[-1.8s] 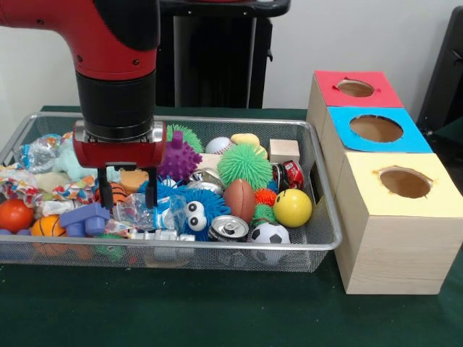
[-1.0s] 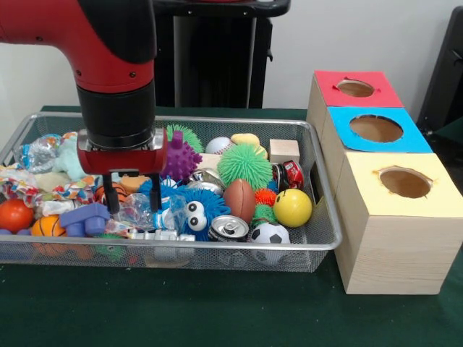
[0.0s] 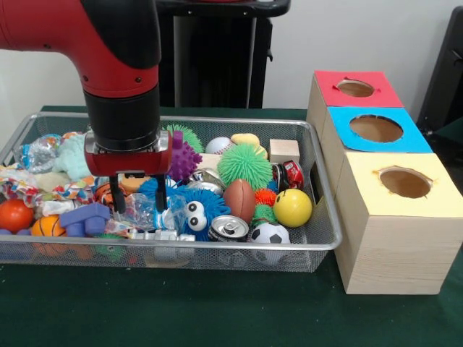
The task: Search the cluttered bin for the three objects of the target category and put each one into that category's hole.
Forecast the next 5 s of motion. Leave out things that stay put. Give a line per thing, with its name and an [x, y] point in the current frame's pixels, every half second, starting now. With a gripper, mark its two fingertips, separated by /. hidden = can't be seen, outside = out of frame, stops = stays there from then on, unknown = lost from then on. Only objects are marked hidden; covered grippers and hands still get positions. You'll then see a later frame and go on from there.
gripper: [152, 212]/[121, 214] [148, 222]/[118, 224] [153, 226]/[123, 228] [162, 229]/[132, 232] [145, 220]/[116, 222] [124, 194]/[94, 195] [125, 172]/[95, 173] [155, 169]/[126, 171] [177, 179]/[149, 182] [183, 187]/[155, 190] [174, 195]/[146, 199]

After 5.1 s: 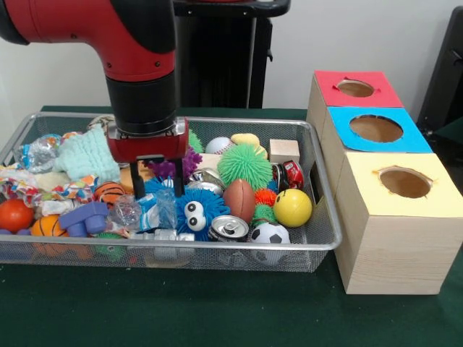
crushed clear plastic bottle with blue label: [144, 211] [140, 218] [140, 219] [140, 221] [140, 222] [156, 181] [173, 112] [194, 69] [261, 46] [305, 41] [322, 41]
gripper: [171, 197]/[142, 200] [163, 207]/[133, 210] [158, 220]/[127, 222] [154, 227]/[140, 229] [153, 231]/[141, 232] [165, 198]/[153, 199] [183, 109]/[171, 110] [207, 51]/[194, 52] [289, 31]/[277, 32] [339, 24]/[328, 26] [343, 25]/[333, 26]

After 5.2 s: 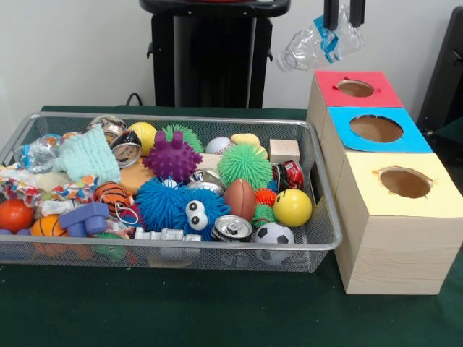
crushed clear plastic bottle with blue label: [321, 43] [338, 61] [348, 64] [361, 66] [372, 77] [366, 101] [365, 106] [385, 96] [400, 91] [397, 94] [389, 104]
gripper: [344, 27]/[334, 29] [361, 44]/[352, 45] [369, 52]/[361, 53] [387, 51]/[378, 52] [399, 61]/[390, 62] [386, 92]/[377, 93] [380, 99]/[373, 100] [409, 81]/[402, 81] [422, 79]/[415, 79] [419, 82]/[412, 82] [415, 84]/[406, 84]

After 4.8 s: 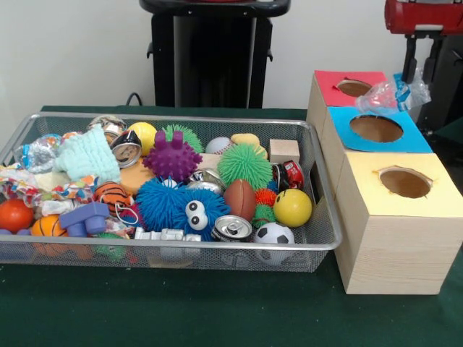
crushed clear plastic bottle with blue label: [394, 95] [380, 123] hidden hidden hidden hidden hidden hidden hidden hidden hidden
gripper: [414, 83]/[408, 83] [423, 87]/[394, 86] [419, 87]/[391, 86] [415, 84]/[386, 83] [380, 79]/[349, 77] [291, 85]/[258, 81] [193, 123]/[158, 120] [103, 114]/[69, 112] [18, 99]/outside [18, 112]/outside [30, 125]/outside

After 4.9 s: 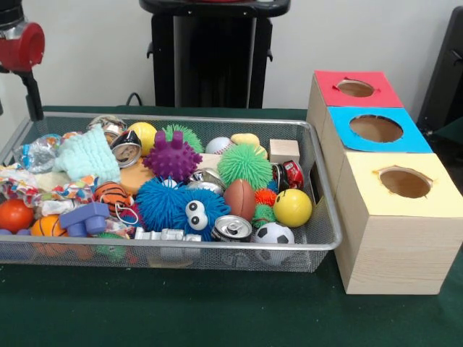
gripper: [25, 120]/outside [36, 135]/[6, 132] [31, 156]/[1, 153] [40, 172]/[11, 169] [58, 169]/[31, 167] [55, 149]/[29, 147] [45, 134]/[19, 131] [66, 129]/[41, 127] [79, 133]/[55, 132] [76, 134]/[53, 134] [70, 134]/[47, 133]

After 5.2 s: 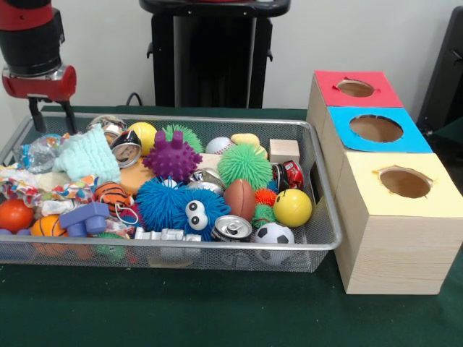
crushed clear plastic bottle with blue label: [39, 153] [39, 153] [39, 154] [44, 156] [44, 157] [43, 163] [39, 173] [38, 174] [43, 172] [42, 167] [41, 162]
gripper: [65, 135]/[41, 134] [44, 142]/[20, 141] [37, 156]/[13, 154] [55, 168]/[32, 166] [54, 169]/[30, 168] [57, 175]/[33, 174] [50, 195]/[36, 194] [44, 196]/[44, 196] [57, 195]/[38, 194] [61, 191]/[36, 190] [58, 184]/[34, 183]

